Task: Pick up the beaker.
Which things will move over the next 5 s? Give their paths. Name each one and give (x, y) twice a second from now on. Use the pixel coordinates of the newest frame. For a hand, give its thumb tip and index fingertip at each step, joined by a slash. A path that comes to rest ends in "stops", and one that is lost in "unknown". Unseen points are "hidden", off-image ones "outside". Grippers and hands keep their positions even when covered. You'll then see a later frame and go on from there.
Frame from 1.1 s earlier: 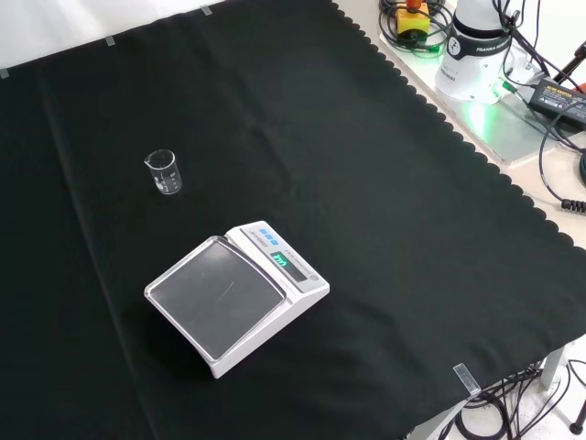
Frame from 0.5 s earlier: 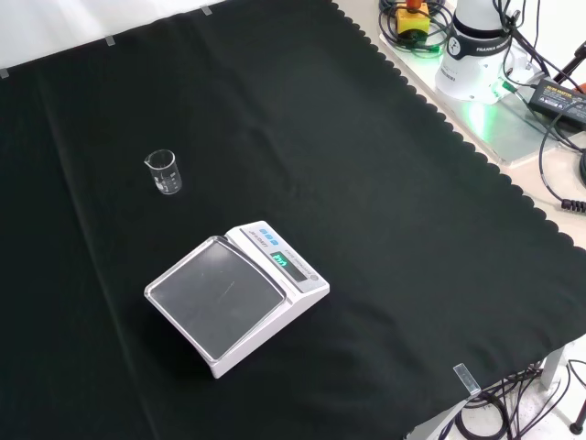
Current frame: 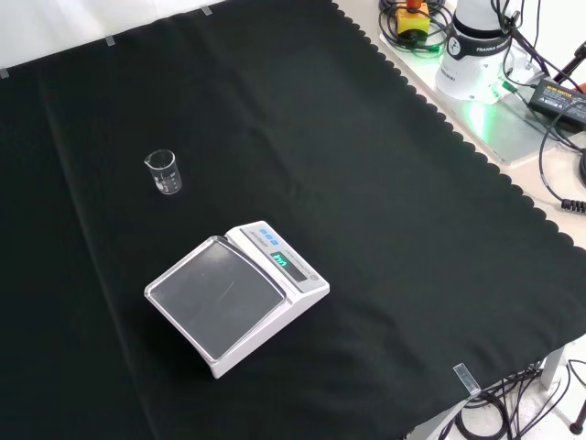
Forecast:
robot hand: outside outside (226, 48)/(162, 30) (194, 88)/(131, 74) (161, 128)/(100, 118) (167, 143)/(109, 136) (191, 151)/(138, 148) (187, 158)/(137, 156) (179, 167)/(132, 165) (178, 174)/(132, 171) (179, 178)/(135, 173)

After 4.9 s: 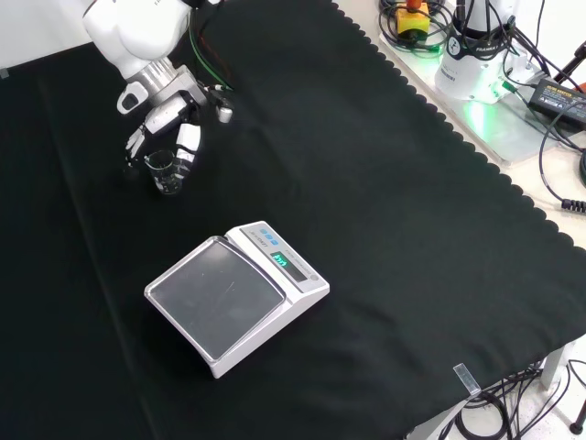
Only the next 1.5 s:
small clear glass beaker: (164, 172) (168, 173) (168, 170) (159, 148)
robot hand: (179, 177)/(133, 173) (183, 181)/(145, 173) (182, 180)/(150, 168) (175, 159)/(142, 145)

